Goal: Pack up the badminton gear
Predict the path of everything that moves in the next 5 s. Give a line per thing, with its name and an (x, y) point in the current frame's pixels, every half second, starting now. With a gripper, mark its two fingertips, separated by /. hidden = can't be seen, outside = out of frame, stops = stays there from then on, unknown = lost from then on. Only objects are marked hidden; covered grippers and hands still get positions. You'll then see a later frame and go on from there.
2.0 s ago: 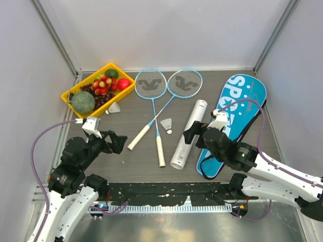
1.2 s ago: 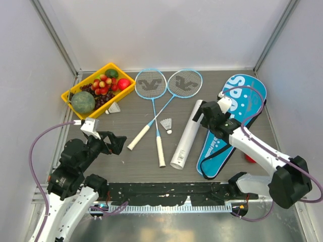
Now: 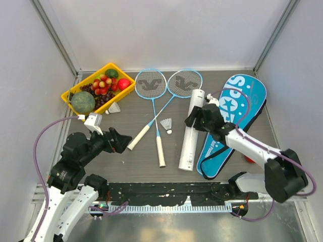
white shuttlecock tube: (192, 130) (175, 130) (170, 125) (169, 124) (168, 126) (156, 128) (144, 135) (144, 138) (145, 139) (149, 135) (149, 134)
clear round tube lid: (199, 91) (183, 81) (186, 76) (185, 74) (184, 77) (179, 86) (171, 105) (172, 117) (173, 120) (180, 115) (185, 110)
robot's left gripper: (117, 133)/(132, 136) (147, 133)/(155, 139) (158, 135)/(164, 142) (164, 135)/(167, 140) (166, 138)/(168, 142) (148, 135)/(154, 145) (133, 139)/(141, 150) (133, 140)/(140, 153) (134, 140)/(140, 153) (136, 136)/(142, 150) (136, 134)/(143, 147)
robot's right gripper: (186, 122)/(197, 124) (170, 120)/(177, 119) (165, 116)/(171, 115) (164, 116)/(168, 113) (164, 119)/(170, 115) (188, 112)/(201, 107) (190, 118)/(201, 110) (167, 128)/(174, 120) (168, 127)/(171, 123) (177, 119)/(178, 118) (182, 115)/(183, 115)

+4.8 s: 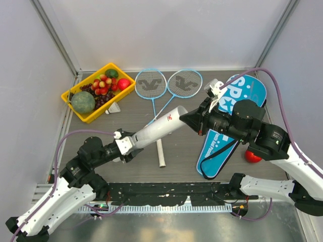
white shuttlecock tube: (150, 134) (147, 134) (142, 132) (118, 121) (118, 121) (118, 121) (121, 121) (124, 121) (129, 122) (141, 128) (144, 131)
clear round tube lid: (183, 112) (191, 104) (202, 94) hidden hidden (195, 126) stops
white shuttlecock: (167, 126) (167, 126) (167, 126) (167, 126) (167, 126) (167, 126) (171, 122) (174, 119) (179, 110) (178, 104) (173, 107)
robot's left gripper: (136, 134)/(143, 147) (134, 135)/(141, 147) (128, 134)/(137, 146) (108, 126)/(121, 134) (109, 126)/(122, 134) (109, 126)/(122, 134) (109, 126)/(122, 134) (111, 126)/(123, 135) (117, 128)/(129, 137) (127, 133)/(136, 144) (129, 134)/(137, 146)
robot's right gripper: (182, 116)/(182, 115) (188, 107)/(188, 107) (198, 97)/(199, 96) (194, 116)/(194, 116) (186, 124)/(191, 123) (166, 114)/(175, 110) (160, 125)/(167, 120) (170, 131)/(170, 130) (176, 110)/(176, 109) (183, 99)/(183, 98) (173, 110)/(173, 109)

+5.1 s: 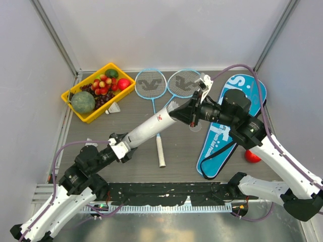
white shuttlecock tube: (144, 131) (144, 132) (144, 131) (142, 131) (141, 132) (117, 111) (66, 103) (70, 109) (68, 114) (69, 115) (81, 115)
white shuttlecock: (171, 109) hidden (169, 114) (166, 113) hidden hidden hidden hidden hidden hidden hidden
robot's left gripper: (129, 134)/(137, 146) (129, 135)/(137, 147) (129, 134)/(137, 146) (128, 133)/(136, 146) (128, 133)/(136, 145) (106, 120)/(120, 126) (71, 117)/(88, 120) (80, 123)/(95, 129) (77, 127)/(92, 133) (78, 128)/(92, 134) (84, 127)/(99, 133)
robot's right gripper: (170, 113)/(170, 113) (161, 117)/(163, 113) (170, 118)/(177, 108) (165, 115)/(173, 108) (159, 116)/(167, 108) (169, 107)/(179, 99) (135, 118)/(144, 115) (94, 131)/(102, 128) (90, 138)/(97, 138) (86, 143)/(92, 144) (93, 144)/(93, 145)

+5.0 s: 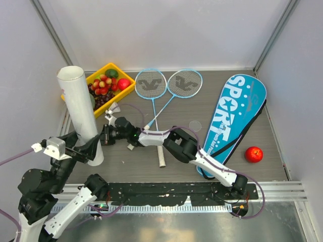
white shuttlecock tube: (82, 115) (94, 117) (118, 126) (135, 133) (140, 136) (143, 139) (145, 139) (146, 139) (144, 138) (137, 133) (111, 116)
white shuttlecock: hidden (108, 129) hidden (180, 106) (179, 112) (179, 124) (175, 126) (173, 128) hidden (166, 122) hidden
robot's left gripper: (84, 127)/(99, 133) (92, 128)/(106, 134) (109, 133)/(121, 143) (119, 138)/(127, 149) (120, 138)/(127, 150) (124, 139)/(131, 152) (127, 139)/(133, 152) (128, 139)/(134, 152) (128, 138)/(134, 151) (122, 135)/(131, 147) (88, 123)/(103, 128)
robot's right gripper: (94, 145)/(94, 145) (107, 124)/(108, 124) (144, 111)/(144, 111) (171, 104)/(171, 104) (188, 107)/(188, 107) (182, 121)/(182, 121) (174, 126)/(174, 126) (168, 128)/(168, 128) (166, 127)/(166, 127) (169, 120)/(172, 115) (159, 93)/(170, 90)

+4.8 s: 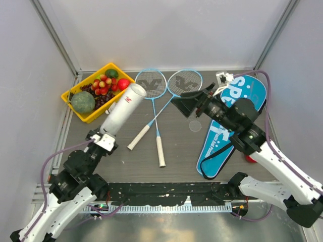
white shuttlecock tube: (119, 117) (93, 115) (94, 119) (95, 120) (99, 121) (118, 129) (133, 133) (138, 134) stops
white shuttlecock: (113, 108) (113, 108) (113, 108) (113, 112) (115, 117) (145, 98) (170, 95) (182, 108) hidden hidden hidden
robot's left gripper: (102, 126)/(115, 134) (78, 125)/(95, 129) (88, 130)/(103, 136) (89, 130)/(104, 137) (90, 131)/(105, 138) (108, 136)/(120, 146) (118, 139)/(127, 150) (122, 139)/(130, 151) stops
robot's right gripper: (171, 99)/(180, 94) (133, 98)/(143, 97) (112, 108)/(120, 109) (111, 109)/(115, 110) (118, 116)/(119, 116) (147, 83)/(147, 83) (181, 92)/(181, 91) (186, 110)/(186, 110) (170, 118)/(171, 117) (160, 121)/(160, 121) (161, 122)/(164, 119)

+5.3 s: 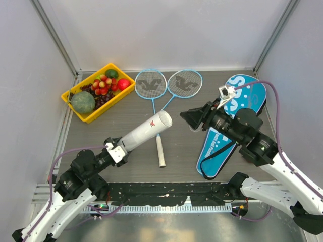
white shuttlecock tube: (140, 136) (139, 136) (138, 136) (138, 136) (139, 136) (143, 139) (148, 145) (150, 147) (151, 147) stops
clear round tube lid: (195, 126) (195, 126) (195, 126) (194, 126) (192, 118) (186, 110) (181, 126) (181, 137) stops
robot's left gripper: (123, 138)/(132, 150) (124, 139)/(132, 150) (123, 139)/(132, 151) (124, 139)/(132, 151) (124, 139)/(132, 151) (127, 141)/(134, 153) (129, 142)/(135, 155) (132, 144)/(137, 158) stops
robot's right gripper: (181, 112)/(189, 110) (201, 117)/(210, 121) (199, 128)/(204, 130) (198, 129)/(199, 129) (201, 122)/(201, 122) (191, 107)/(192, 107) (186, 123)/(186, 122) (185, 133)/(185, 133) stops

